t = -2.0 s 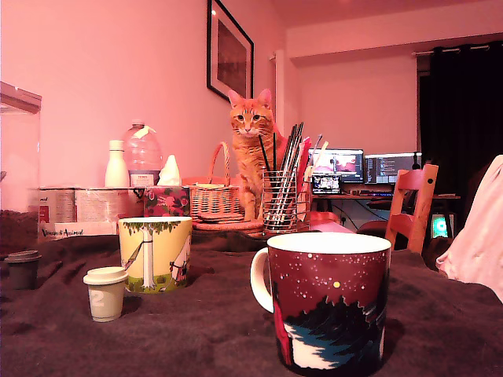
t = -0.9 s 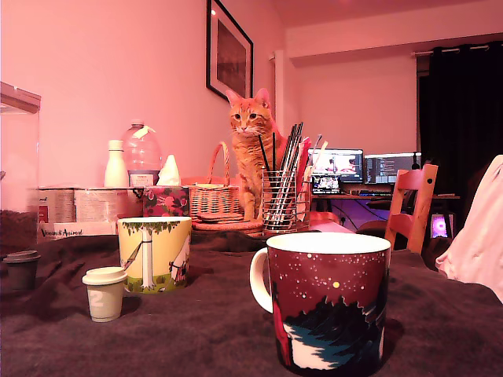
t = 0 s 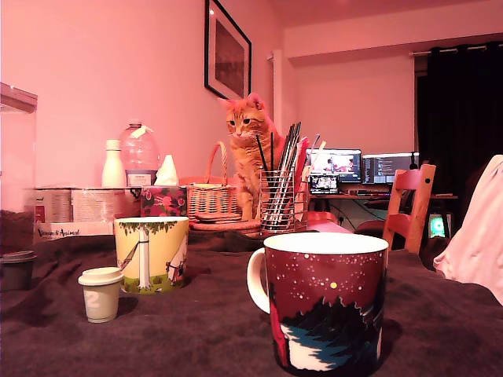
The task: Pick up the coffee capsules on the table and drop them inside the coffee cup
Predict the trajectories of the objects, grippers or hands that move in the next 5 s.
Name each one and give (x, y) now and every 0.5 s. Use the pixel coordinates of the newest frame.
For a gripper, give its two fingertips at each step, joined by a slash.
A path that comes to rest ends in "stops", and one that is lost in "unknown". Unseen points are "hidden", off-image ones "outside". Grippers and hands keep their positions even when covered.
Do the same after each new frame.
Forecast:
black coffee capsule: (20, 270) (20, 270) (20, 270) (20, 270) (20, 270) (20, 270) (20, 270) (20, 270) (20, 270) (40, 232) (71, 193)
gripper: outside outside outside outside outside outside/(23, 248) outside/(39, 267) (9, 280)/(46, 274) (19, 277)/(36, 274) (41, 248)/(55, 242) (73, 196)/(85, 188)

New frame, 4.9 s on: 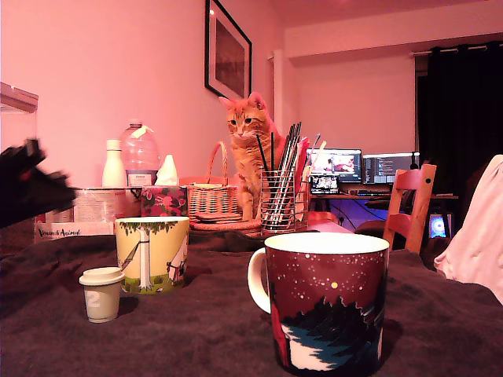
black coffee capsule: (60, 193) (116, 194) (173, 196) (159, 193) (148, 197) hidden hidden hidden hidden hidden hidden
gripper: (60, 203)/(72, 195) (138, 184)/(147, 177) (173, 205)/(184, 201) (155, 190)/(166, 188) (149, 206)/(160, 204) (143, 214)/(160, 211) (149, 206)/(161, 203) (152, 149)/(152, 149) (155, 138)/(155, 138) (140, 146)/(140, 146) (91, 162)/(91, 162)

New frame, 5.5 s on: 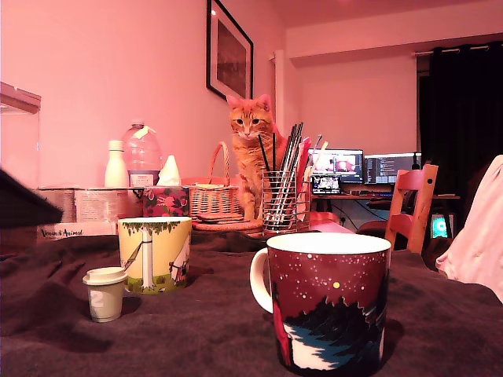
cream coffee capsule: (103, 295) (103, 295) (103, 295) (103, 295) (103, 295) (103, 295) (103, 295) (103, 295) (119, 283) (135, 257) (148, 169)
gripper: (56, 215)/(56, 215) (41, 256)/(45, 254) (22, 254)/(59, 246) (27, 249)/(66, 242) (44, 270)/(84, 266) (67, 290)/(107, 287) (80, 300)/(121, 298) (87, 306)/(115, 305) (101, 300)/(116, 299) (148, 264)/(159, 260) (169, 153)/(178, 147)

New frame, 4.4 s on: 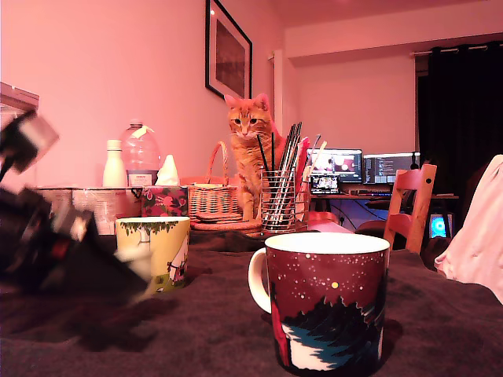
cream coffee capsule: (132, 274) (145, 187) (152, 145) (146, 163) hidden hidden hidden hidden hidden hidden hidden
gripper: (137, 282)/(148, 279) (173, 172)/(183, 166) (150, 160)/(162, 156) (142, 174)/(156, 172) (153, 198)/(166, 195) (148, 223)/(161, 221) (140, 224)/(169, 220) (139, 223)/(171, 218) (163, 195)/(174, 192) (153, 103)/(153, 103) (130, 95)/(131, 95)

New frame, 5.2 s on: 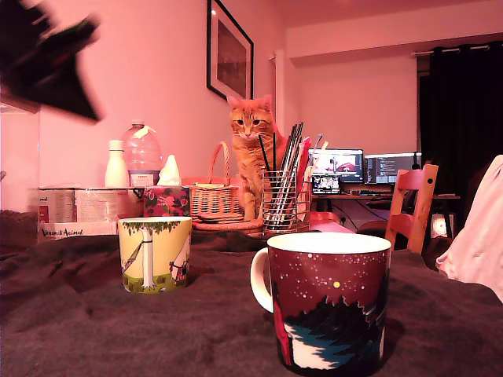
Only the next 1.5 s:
gripper: (95, 120)/(95, 120) (21, 103)/(21, 103) outside outside

